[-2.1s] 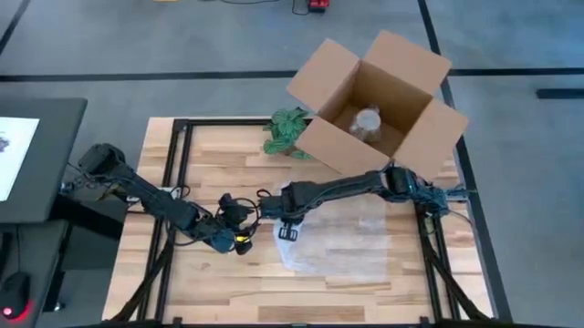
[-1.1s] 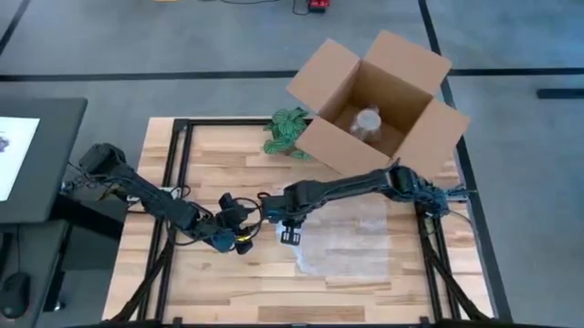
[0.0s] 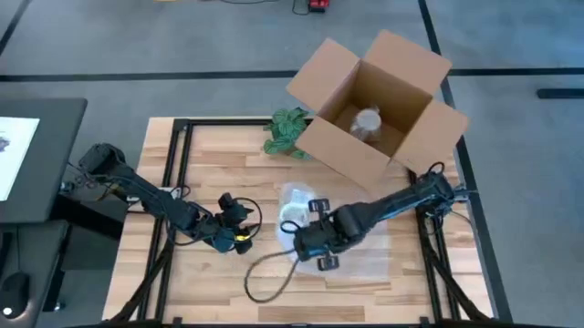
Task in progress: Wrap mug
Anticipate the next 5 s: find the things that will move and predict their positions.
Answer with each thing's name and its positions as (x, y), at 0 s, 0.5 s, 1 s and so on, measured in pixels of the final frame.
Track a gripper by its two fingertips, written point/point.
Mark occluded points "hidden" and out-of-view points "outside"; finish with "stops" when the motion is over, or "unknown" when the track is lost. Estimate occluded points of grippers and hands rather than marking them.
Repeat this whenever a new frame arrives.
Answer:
bubble wrap sheet: (333, 231) (333, 231) (333, 231) (333, 231) (331, 230) (326, 229) (310, 225) (299, 221) (294, 222) (287, 222) (284, 220)
left gripper: (255, 210)/(260, 224) (255, 210)/(260, 224) (255, 210)/(260, 224) (255, 210)/(260, 224) (255, 210)/(261, 224) (255, 210)/(261, 224) (256, 210)/(261, 224) (257, 211)/(261, 225) (261, 221)/(264, 237) (266, 244)/(266, 263) (267, 252)/(263, 270)
right gripper: (320, 249)/(315, 223) (343, 256)/(339, 230) (366, 263)/(364, 237) (381, 257)/(380, 235) (379, 247)/(379, 234) (367, 236)/(368, 231) (327, 222)/(328, 217) (300, 212)/(301, 208) (287, 211)/(287, 207) (271, 208)/(272, 199) (271, 208)/(273, 192)

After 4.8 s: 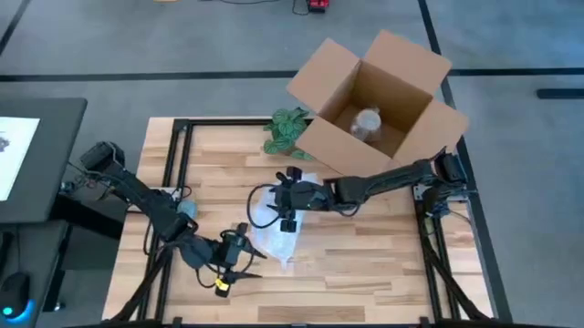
bubble wrap sheet: (283, 220) (287, 220) (290, 221) (291, 221) (291, 220) (291, 218) stops
left gripper: (267, 258)/(263, 277) (266, 243)/(264, 261) (265, 228)/(266, 244) (263, 222)/(265, 237) (257, 235)/(259, 251) (254, 246)/(253, 263) (254, 247)/(254, 265) stops
right gripper: (267, 206)/(269, 190) (277, 212)/(278, 195) (287, 219)/(287, 200) (298, 214)/(298, 194) (295, 208)/(297, 187) (295, 213)/(297, 191) (295, 219)/(299, 198) (294, 218)/(295, 201) (293, 222)/(294, 201) (294, 220)/(296, 201) (295, 219)/(297, 208)

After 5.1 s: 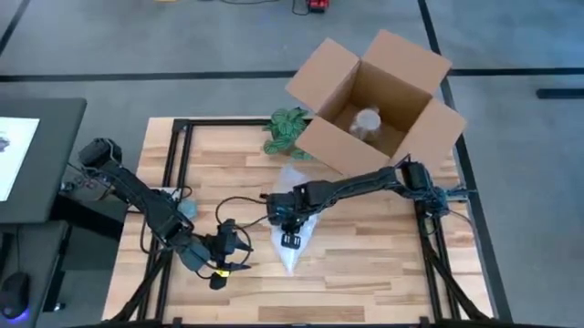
bubble wrap sheet: (294, 218) (290, 231) (289, 233) (294, 235) (293, 234) (291, 238) (291, 240) (291, 242) stops
right gripper: (294, 222)/(296, 211) (293, 233)/(291, 213) (294, 243)/(290, 220) (296, 236)/(293, 216) (294, 235)/(291, 220) (290, 243)/(288, 220) (287, 243)/(289, 225) (287, 243)/(287, 228) (284, 244)/(286, 224) (284, 244)/(286, 227) (288, 243)/(289, 232)

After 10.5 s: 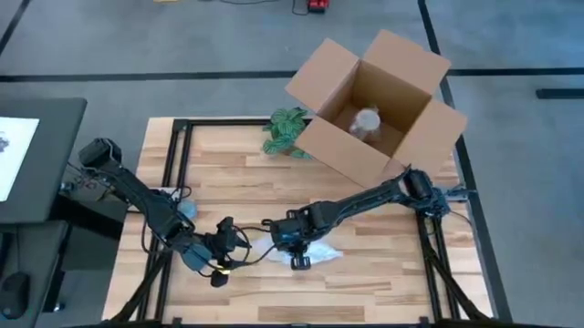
left gripper: (252, 246)/(252, 263) (252, 246)/(252, 263) (252, 246)/(252, 263) (254, 244)/(254, 261) (262, 243)/(261, 260) (272, 249)/(269, 267) (279, 250)/(276, 268) (285, 249)/(282, 265) (291, 249)/(288, 265) (295, 250)/(293, 266) (301, 255)/(299, 272)
right gripper: (299, 247)/(297, 236) (303, 252)/(298, 231) (305, 251)/(303, 231) (303, 251)/(302, 233) (313, 254)/(313, 232) (332, 254)/(335, 232) (334, 251)/(338, 231) (324, 247)/(328, 228) (311, 253)/(313, 236) (309, 256)/(310, 245) (312, 257)/(313, 251)

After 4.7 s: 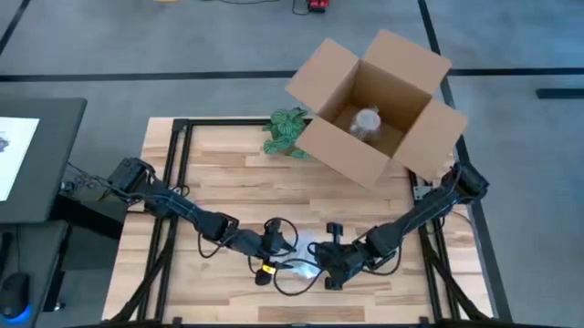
bubble wrap sheet: (298, 253) (300, 253) (298, 253) (295, 252) (291, 252) (287, 254) stops
left gripper: (297, 251)/(294, 267) (303, 251)/(300, 268) (308, 248)/(306, 263) (312, 246)/(310, 261) (308, 248)/(305, 259) (305, 251)/(302, 257) (306, 252)/(303, 260) (295, 248)/(293, 256) (287, 245)/(286, 253) (281, 242)/(279, 250) (271, 238)/(269, 244)
right gripper: (311, 257)/(312, 249) (312, 256)/(313, 251) (316, 255)/(317, 249) (316, 254)/(318, 248) (302, 253)/(304, 248) (297, 250)/(298, 245) (292, 251)/(293, 245) (287, 250)/(288, 244) (286, 250)/(286, 245) (285, 250)/(285, 244) (287, 247)/(287, 239)

